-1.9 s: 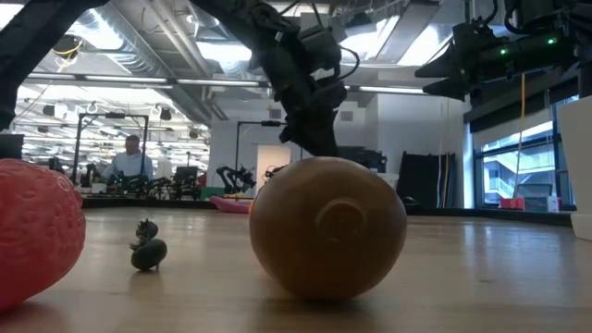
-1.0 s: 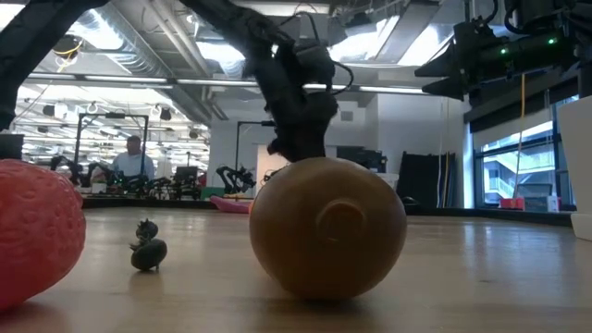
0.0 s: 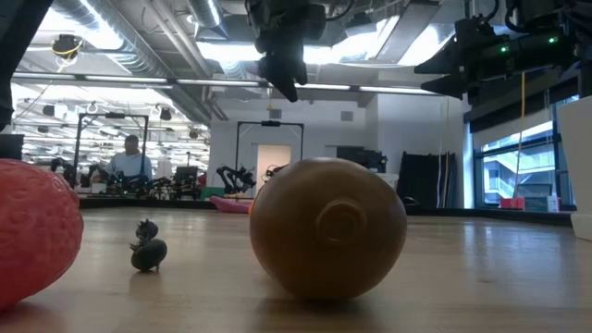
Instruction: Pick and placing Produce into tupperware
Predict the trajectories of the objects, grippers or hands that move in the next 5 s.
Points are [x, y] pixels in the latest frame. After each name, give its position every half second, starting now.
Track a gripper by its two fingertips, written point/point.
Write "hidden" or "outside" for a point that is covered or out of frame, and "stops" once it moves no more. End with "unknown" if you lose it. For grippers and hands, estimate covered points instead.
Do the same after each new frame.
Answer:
orange toy fruit: [270, 209] [270, 209] [270, 209] [270, 209] [270, 209] [270, 209] [270, 208] [268, 202] [303, 118] [319, 90] hidden
robot's left gripper: [294, 101]/[303, 84] [302, 86]/[315, 60] [293, 99]/[309, 81] [266, 170]/[276, 172] [272, 193]/[285, 194] [266, 211]/[283, 213] [275, 226]/[292, 231] [276, 226]/[290, 229] [302, 148]/[318, 117] [335, 91]/[351, 77] [313, 160]/[330, 154]

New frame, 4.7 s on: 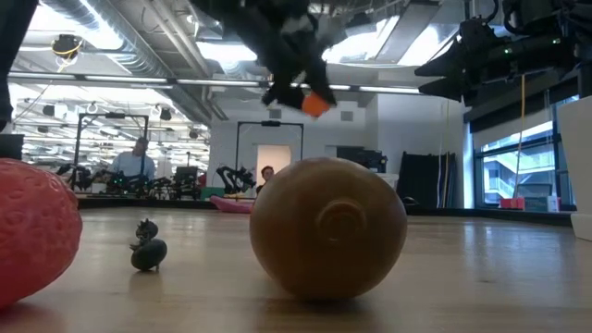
robot's left gripper: [319, 118]/[335, 108] [314, 180]/[330, 177] [317, 194]/[333, 193] [317, 194]/[334, 193] [317, 188]/[335, 185] [324, 43]/[332, 19] outside outside [368, 46]/[337, 39] [382, 26]/[359, 5] [368, 48]/[331, 19]
robot's right gripper: [418, 70]/[420, 87] [418, 70]/[420, 87] [418, 70]/[420, 87] [418, 70]/[420, 87] [418, 71]/[420, 87] [418, 71]/[420, 87] [418, 71]/[420, 87] [418, 71]/[420, 87] [420, 82]/[423, 98] stops

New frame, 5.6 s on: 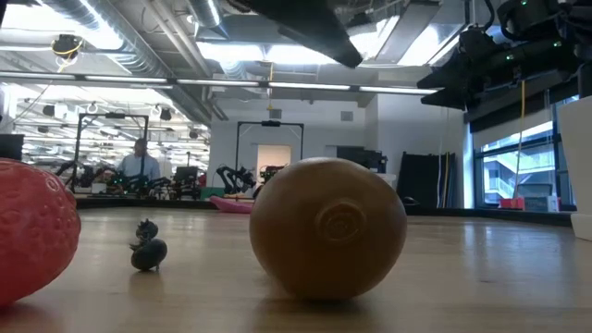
brown toy kiwi: [328, 228] [328, 228] [328, 228] [328, 228] [328, 228] [328, 228] [328, 228] [328, 228] [351, 230] [394, 233] [402, 233]
robot's left gripper: [356, 65]/[337, 45] [332, 73]/[243, 74] [343, 139]/[243, 164] [340, 197]/[246, 227] [343, 223]/[242, 257] [324, 239]/[225, 260] [325, 238]/[246, 259] [318, 240]/[257, 256] [308, 240]/[282, 247] [301, 240]/[295, 242] [294, 251]/[294, 251]

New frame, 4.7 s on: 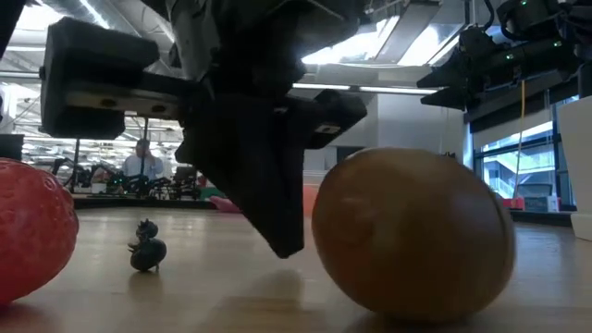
brown toy kiwi: [413, 235] [395, 232] [374, 228] [375, 228] [377, 229] [382, 230] [388, 231] [378, 230] stops
robot's left gripper: [291, 252]/[291, 252] [318, 242]/[316, 243] [329, 175]/[327, 180] [311, 29]/[317, 18] [284, 35]/[290, 27] [259, 38]/[265, 32] [235, 40]/[240, 35] stops
robot's right gripper: [420, 82]/[422, 99] [420, 82]/[423, 99] [418, 70]/[420, 88] outside/[414, 3] outside/[406, 5] [408, 5]/[371, 31] [397, 44]/[347, 66] [418, 77]/[363, 95] [460, 72]/[396, 93] [438, 75]/[386, 98] [396, 76]/[358, 94]

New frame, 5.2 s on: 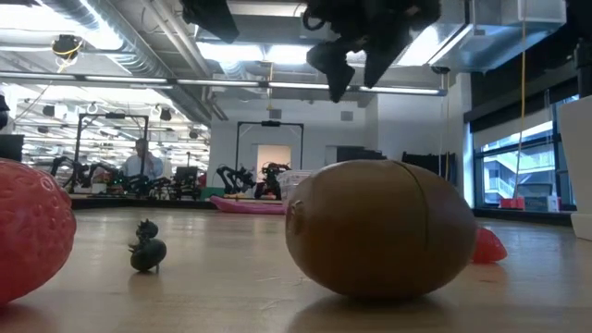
robot's left gripper: [233, 43]/[237, 38] [229, 45]/[233, 40] [226, 48]/[230, 43] [225, 48]/[229, 44] [225, 48]/[229, 44] [224, 49]/[228, 44] [224, 49]/[228, 44] [224, 49]/[228, 44] [224, 48]/[228, 44] [239, 36]/[243, 27] [273, 10]/outside
robot's right gripper: [371, 81]/[339, 97] [352, 114]/[315, 127] [361, 162]/[316, 176] [390, 162]/[328, 178] [406, 157]/[333, 174] [388, 159]/[323, 176] [390, 159]/[324, 176] [359, 136]/[309, 149] [330, 9]/[319, 21] outside outside

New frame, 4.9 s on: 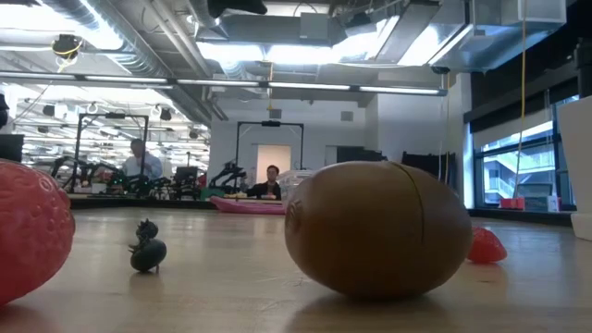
robot's left gripper: [267, 12]/outside [293, 5]/outside [294, 4]/outside [294, 4]/outside [310, 8]/outside [360, 44]/[363, 21] [370, 50]/[374, 26] [372, 68]/[377, 28] [384, 111]/[388, 90] [485, 150]/[498, 144] [467, 192]/[483, 201]
robot's right gripper: outside outside outside outside [482, 19]/[482, 19] [483, 48]/[483, 48] [477, 75]/[477, 75] stops

